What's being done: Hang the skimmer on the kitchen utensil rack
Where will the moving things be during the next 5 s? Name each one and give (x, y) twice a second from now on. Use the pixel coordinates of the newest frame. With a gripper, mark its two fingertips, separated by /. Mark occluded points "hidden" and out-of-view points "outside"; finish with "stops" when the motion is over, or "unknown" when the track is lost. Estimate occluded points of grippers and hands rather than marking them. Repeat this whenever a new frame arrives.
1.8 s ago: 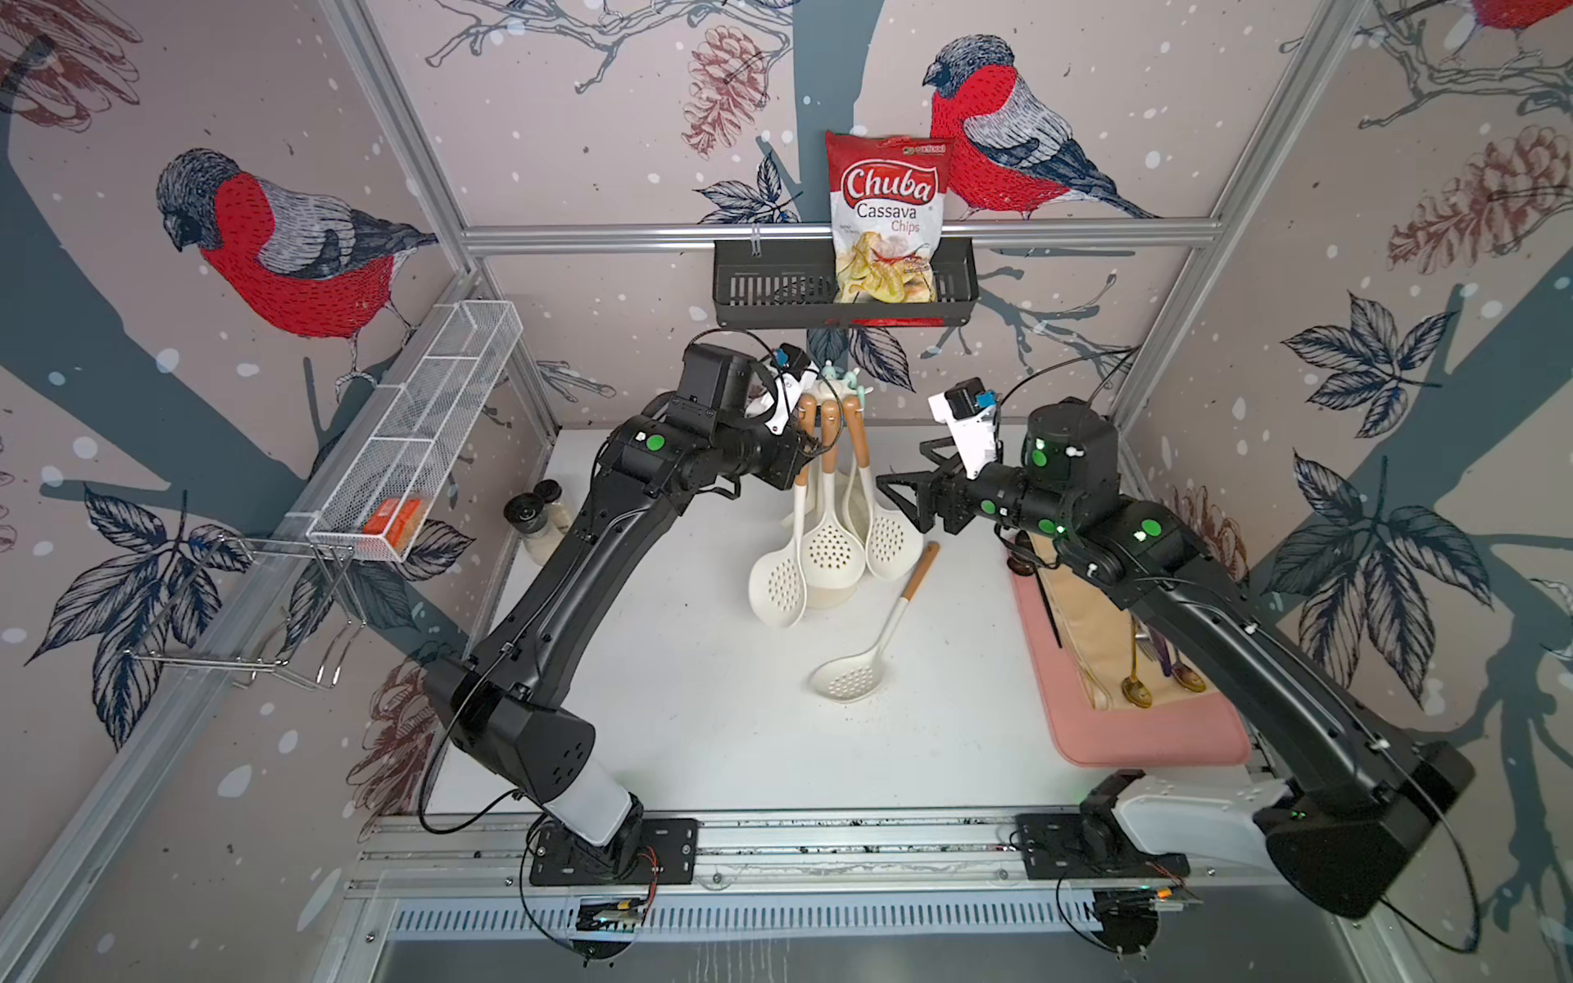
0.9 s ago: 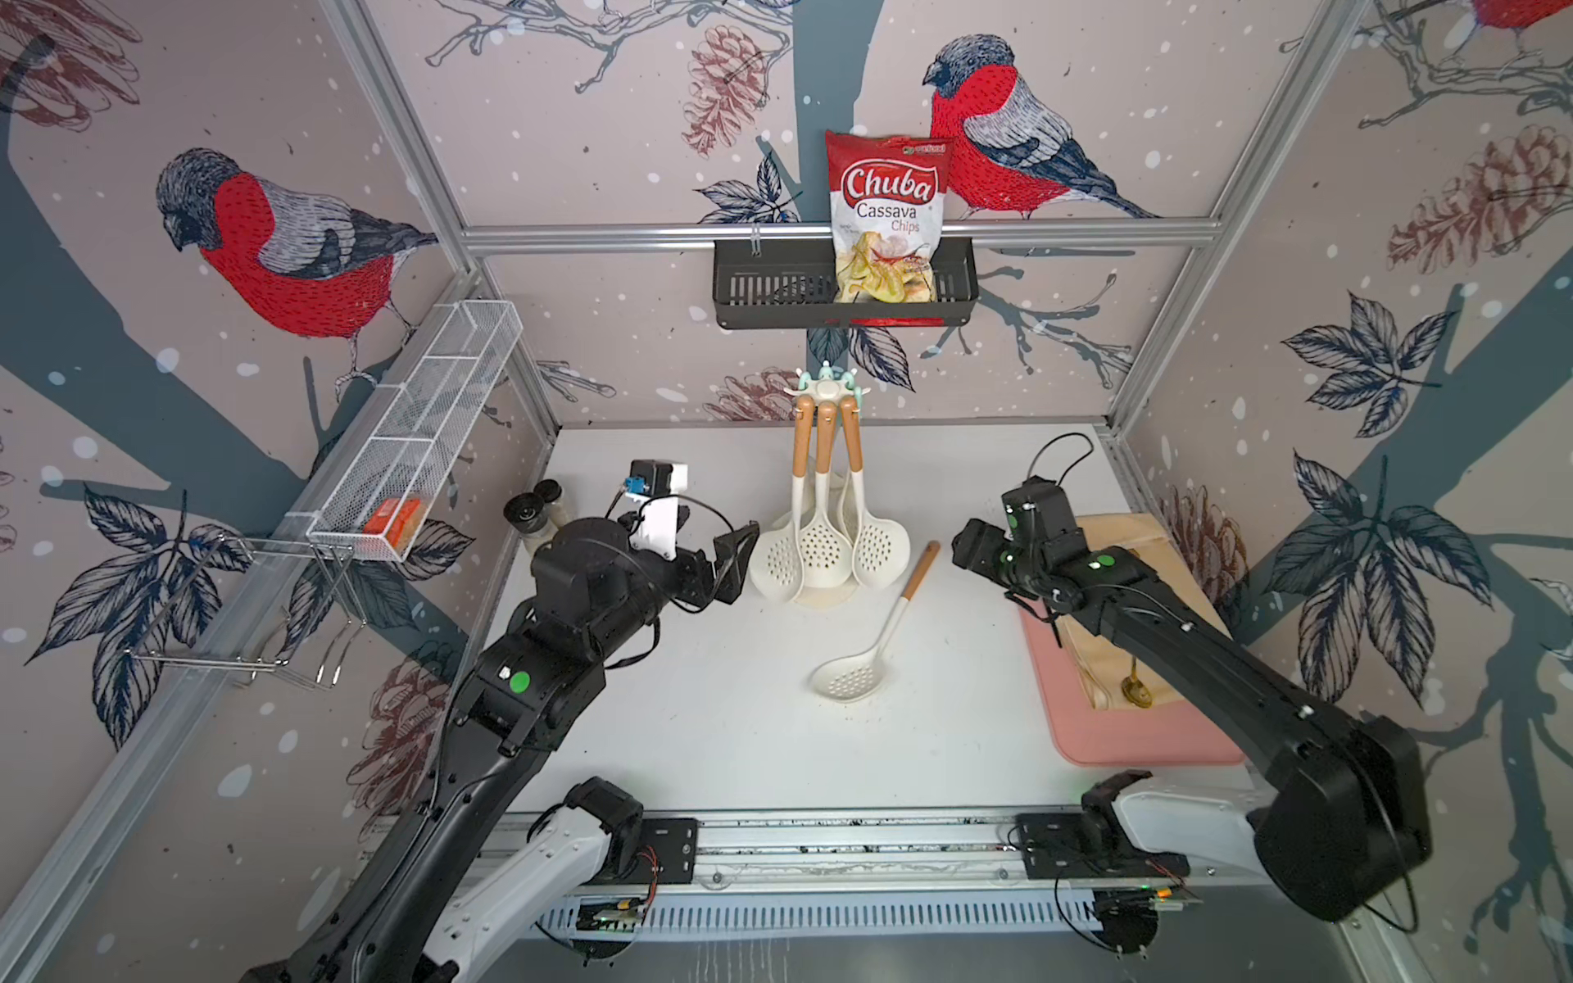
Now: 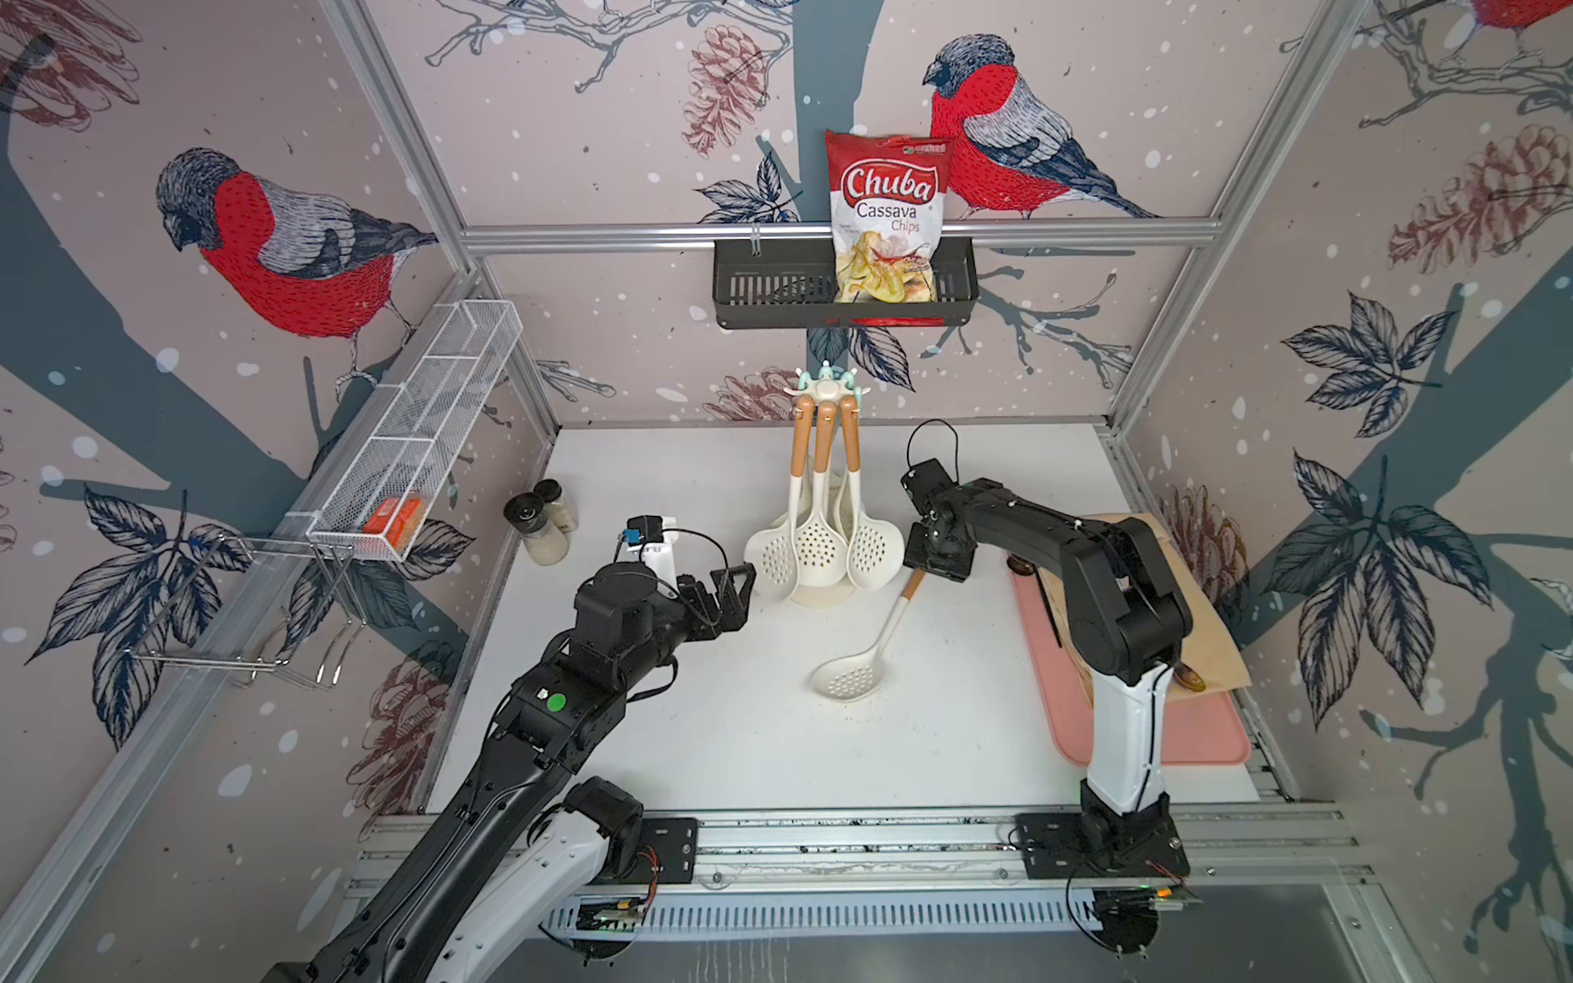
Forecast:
cream skimmer with wooden handle: (875, 634) (907, 659) (915, 597) (932, 600) (915, 611) (898, 617) (870, 616) (848, 639) (841, 644) (832, 646) (819, 648)
robot's left gripper: (696, 580)/(752, 572) (682, 594)/(737, 584) (717, 563)/(770, 571) (840, 558)/(895, 597) (898, 537)/(955, 583) (946, 521)/(972, 544) (925, 534)/(936, 544) (900, 553)/(911, 562) (901, 557)/(912, 567) (894, 502)/(939, 539) (902, 512)/(925, 531)
robot's right gripper: (914, 565)/(944, 574) (937, 577)/(943, 579) (977, 522)/(986, 527) (989, 502)/(999, 503) (981, 503)/(989, 503) (973, 501)/(980, 501) (975, 476)/(1003, 469) (909, 478)/(931, 468) (898, 480)/(906, 478) (897, 493)/(904, 493) (900, 493)/(907, 492)

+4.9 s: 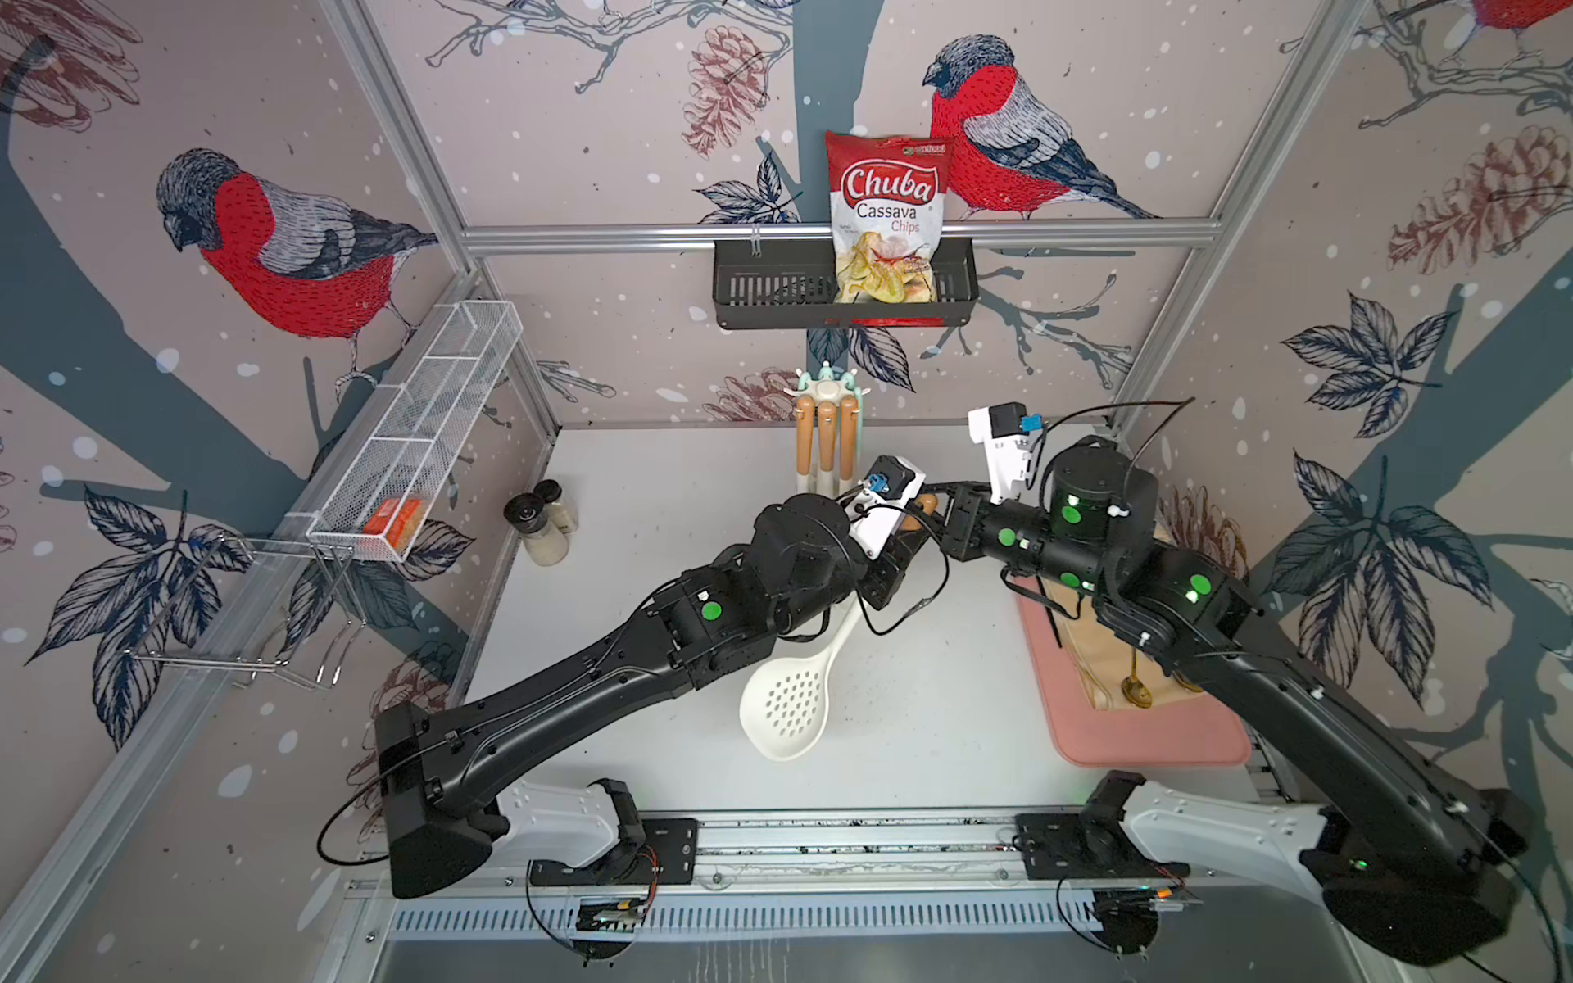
cream skimmer with wooden handle: (828, 646) (784, 655) (740, 664) (714, 600) (689, 537) (686, 508) (699, 503) (712, 498) (750, 506) (819, 550) (820, 571)
robot's left gripper: (900, 507)/(928, 531) (896, 528)/(909, 539) (818, 520)/(830, 529) (768, 435)/(778, 444) (756, 405)/(764, 415) (769, 409)/(775, 418) (775, 410)/(779, 419) (787, 412)/(791, 421) (801, 418)/(804, 427) (785, 410)/(800, 444) (735, 426)/(767, 457)
robot's right gripper: (900, 493)/(907, 492) (908, 492)/(930, 490) (932, 470)/(982, 466) (911, 438)/(954, 423) (891, 410)/(935, 389) (884, 417)/(927, 395) (878, 424)/(921, 401) (877, 431)/(920, 408) (877, 434)/(921, 411) (881, 431)/(926, 408) (927, 415)/(987, 402)

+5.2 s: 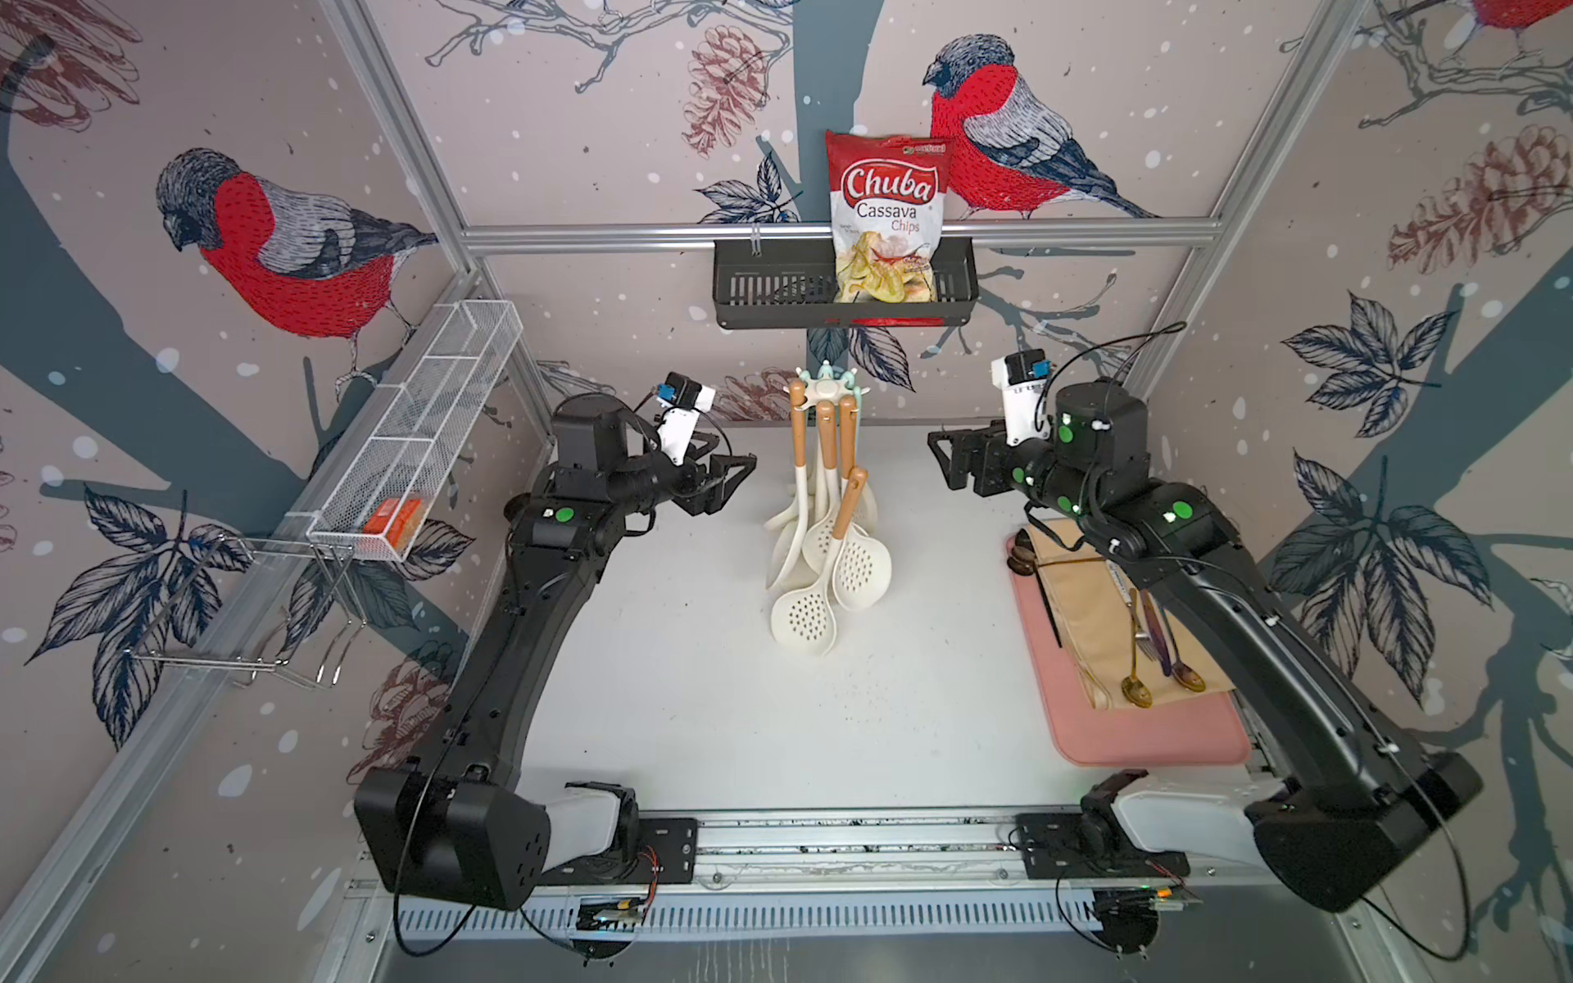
cream skimmer with wooden handle: (821, 578) (821, 578) (821, 578) (818, 589) (825, 604) (782, 629) (764, 608) (747, 587) (731, 569) stops
robot's left gripper: (721, 442)/(755, 464) (760, 547)/(792, 566) (781, 554)/(812, 574) (782, 554)/(812, 573) (793, 535)/(830, 561) (830, 518)/(843, 527) (820, 498)/(832, 505) (791, 464)/(804, 469) (786, 467)/(798, 472) stops
robot's right gripper: (930, 439)/(988, 428) (893, 504)/(928, 487) (861, 484)/(879, 470) (851, 486)/(855, 482) (853, 473)/(860, 468) (824, 483)/(833, 480) (860, 452)/(898, 441) (938, 456)/(976, 454) (936, 461)/(974, 458) stops

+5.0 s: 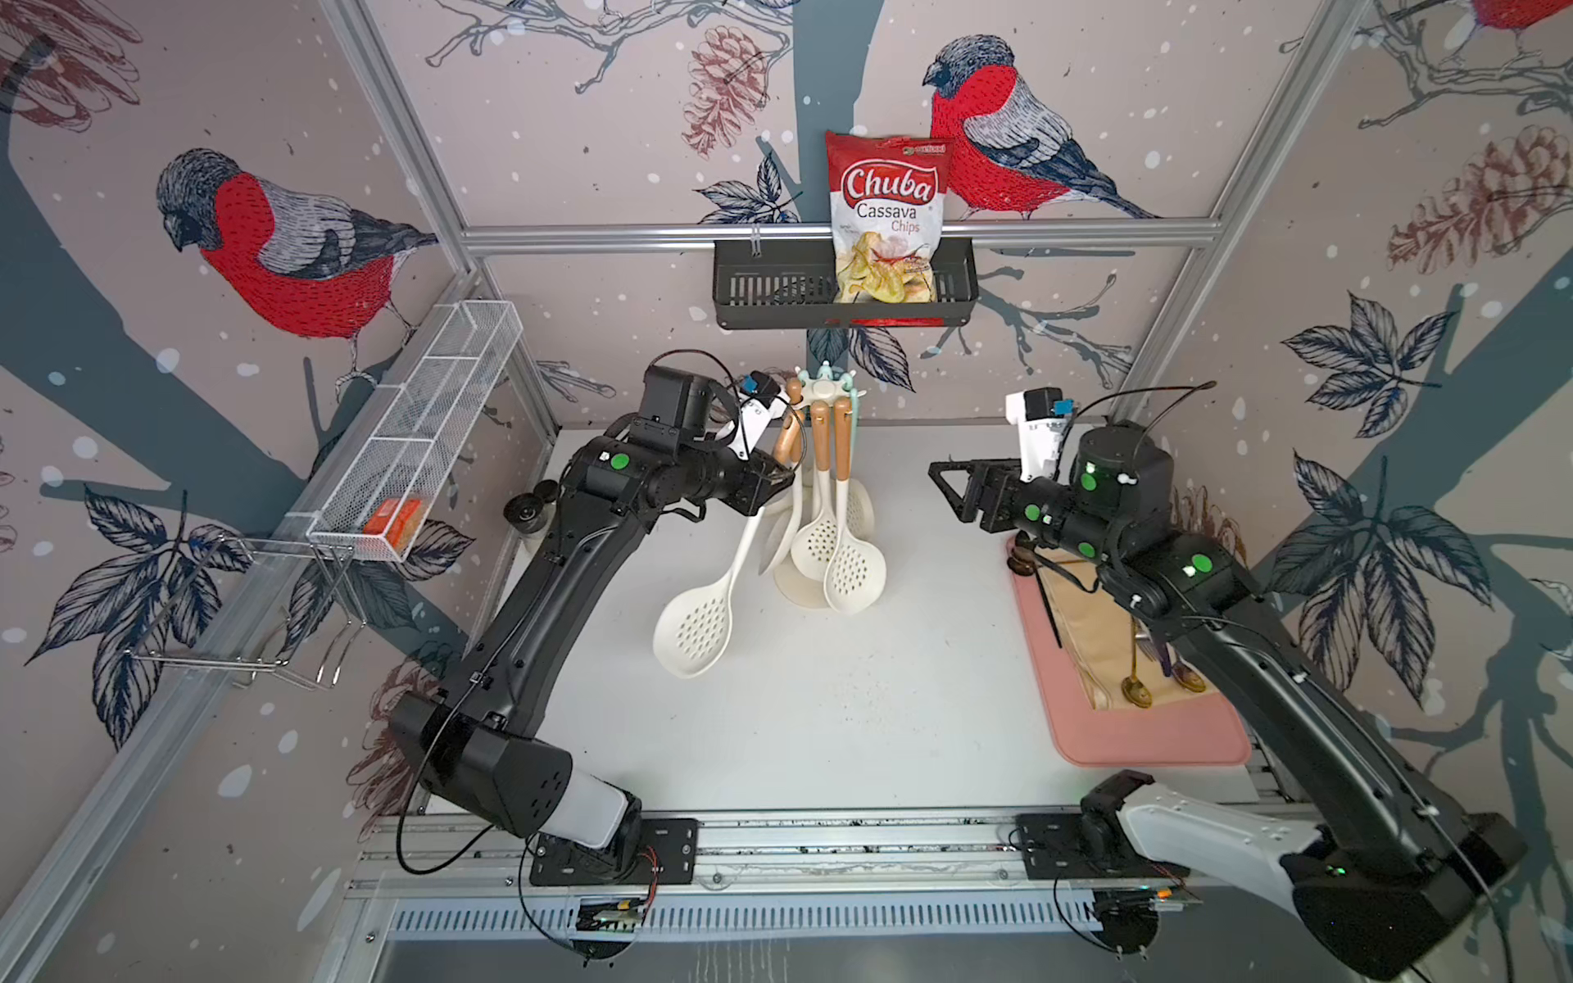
cream skimmer with wooden handle: (725, 560) (716, 553) (713, 546) (721, 541) (736, 537) (761, 529) (769, 514) stops
robot's left gripper: (782, 474)/(792, 479) (776, 472)/(786, 479) (771, 454)/(781, 461) (777, 459)/(786, 465) (786, 456)/(794, 462) (781, 460)/(797, 473) (747, 450)/(792, 485) (651, 507)/(720, 528) (599, 556)/(667, 550) (609, 576)/(670, 573) (597, 554)/(658, 544)
robot's right gripper: (932, 468)/(968, 466) (929, 472)/(966, 467) (888, 503)/(925, 480) (890, 506)/(926, 483) (890, 514)/(927, 491) (891, 516)/(928, 492) (914, 504)/(956, 484) (1004, 498)/(1074, 505) (1048, 529)/(1114, 542) (1037, 550)/(1099, 561) (1043, 546)/(1105, 558)

